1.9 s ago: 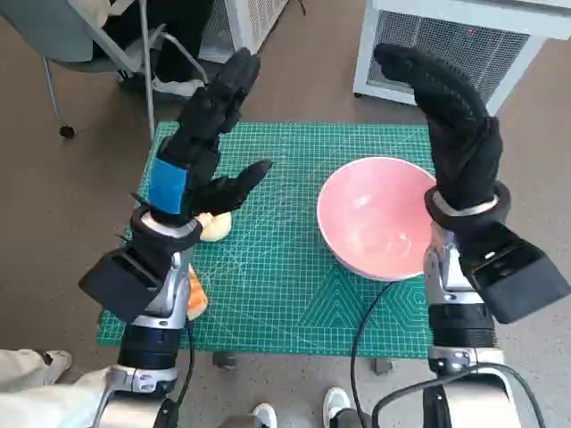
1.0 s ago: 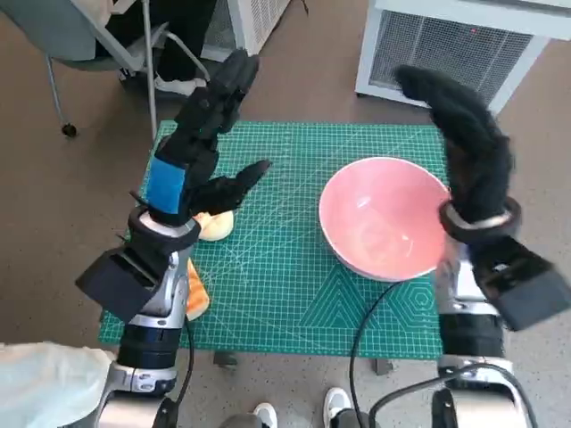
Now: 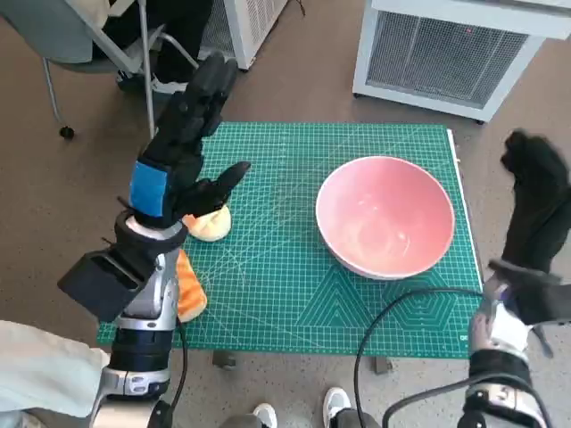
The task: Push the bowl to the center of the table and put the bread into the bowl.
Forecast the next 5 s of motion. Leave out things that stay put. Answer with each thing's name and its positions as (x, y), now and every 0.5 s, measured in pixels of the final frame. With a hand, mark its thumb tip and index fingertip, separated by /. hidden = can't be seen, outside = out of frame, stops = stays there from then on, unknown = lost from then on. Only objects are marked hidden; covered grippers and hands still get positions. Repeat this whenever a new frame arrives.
pink bowl: (385, 218) (383, 218) (371, 215) (344, 210) (329, 206) stops
left robot hand: (248, 164)/(234, 62) (247, 163)/(232, 63) (243, 165)/(228, 65) (234, 168)/(218, 69) (223, 176)/(204, 77) (197, 208)/(175, 109) (164, 278)/(197, 195) (153, 318)/(207, 255) (159, 311)/(208, 264) (165, 304)/(208, 272) (169, 301)/(203, 284)
right robot hand: (568, 189)/(517, 135) (520, 183)/(474, 154) (480, 169)/(438, 156) (455, 145)/(412, 136) (438, 127)/(394, 121) (446, 111)/(400, 103) (488, 79)/(393, 32) (506, 108)/(385, 48) (503, 109)/(383, 51) (499, 110)/(382, 54) (499, 111)/(382, 56)

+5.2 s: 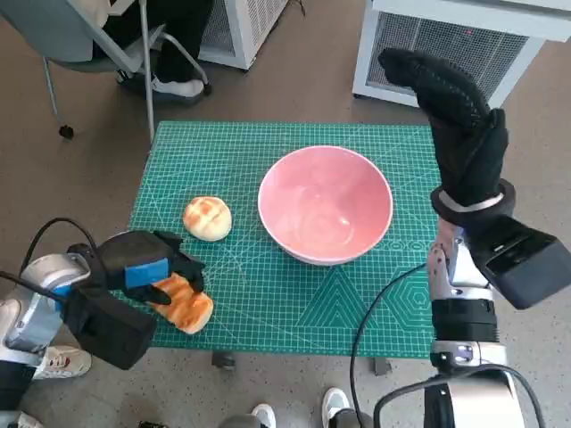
long striped bread: (178, 299) (176, 301) (176, 301) (176, 301) (176, 301) (176, 301) (176, 301) (176, 304) (176, 307) (177, 309) (176, 313)
left robot hand: (170, 300)/(199, 289) (177, 276)/(201, 273) (160, 282)/(201, 263) (146, 293)/(201, 257) (142, 325)/(205, 260) (149, 328)/(213, 261) (158, 323)/(222, 263) (165, 323)/(221, 274) (168, 325)/(212, 293) (171, 327)/(211, 303) (171, 335)/(210, 309)
right robot hand: (500, 111)/(382, 56) (500, 111)/(384, 58) (508, 118)/(389, 60) (513, 124)/(393, 63) (509, 122)/(393, 65) (508, 122)/(392, 66) stops

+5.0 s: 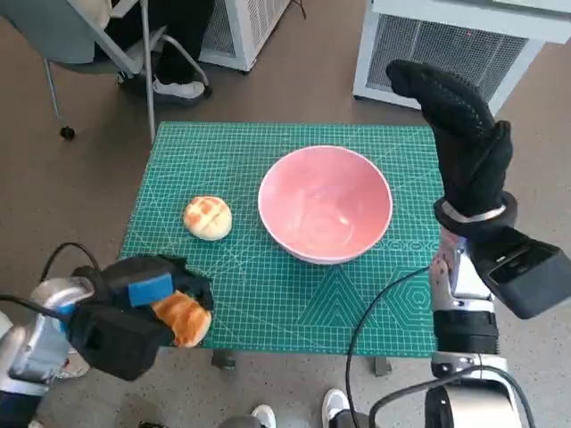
long striped bread: (176, 313) (172, 267) (183, 223) (245, 182) (293, 171) (304, 191) (309, 199) (312, 205) (315, 209) stops
left robot hand: (171, 335)/(210, 309) (169, 289)/(206, 259) (181, 247)/(217, 215) (237, 204)/(276, 174) (280, 192)/(322, 166) (282, 201)/(336, 163) (257, 199)/(306, 148) (225, 195)/(265, 131) (196, 195)/(229, 122) (185, 215)/(220, 150) (200, 233)/(226, 177)
right robot hand: (505, 123)/(390, 68) (505, 121)/(390, 67) (507, 122)/(392, 67) (502, 127)/(389, 70) (506, 128)/(390, 70) (509, 134)/(394, 72) (505, 134)/(393, 73) (499, 133)/(390, 75) (494, 131)/(387, 75) stops

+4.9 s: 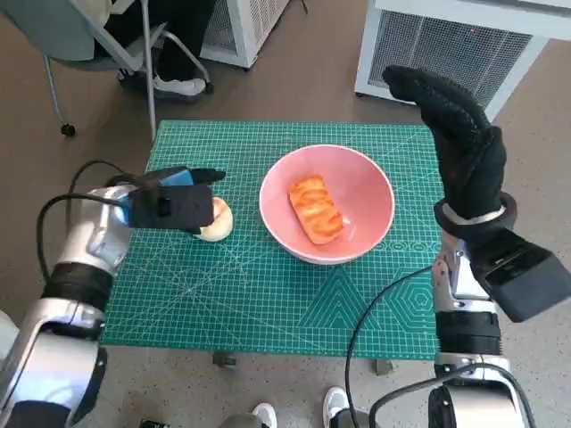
round bread bun: (208, 218) hidden (209, 215) (202, 186) (239, 141) (293, 162) (305, 201) (296, 223) stops
left robot hand: (199, 233)/(224, 174) (204, 236)/(233, 189) (207, 233)/(232, 200) (198, 205)/(225, 174) (233, 164)/(265, 126) (282, 182)/(323, 146) (295, 206)/(350, 160) (290, 197)/(336, 127) (287, 169)/(290, 80) (276, 156)/(261, 60) (260, 153)/(244, 59)
right robot hand: (497, 128)/(386, 72) (498, 128)/(386, 71) (499, 128)/(386, 71) (499, 128)/(385, 71) (494, 126)/(382, 73) (493, 124)/(381, 72) (494, 125)/(382, 72) (496, 124)/(382, 67) (496, 118)/(381, 57) (491, 115)/(376, 51) (483, 114)/(368, 47)

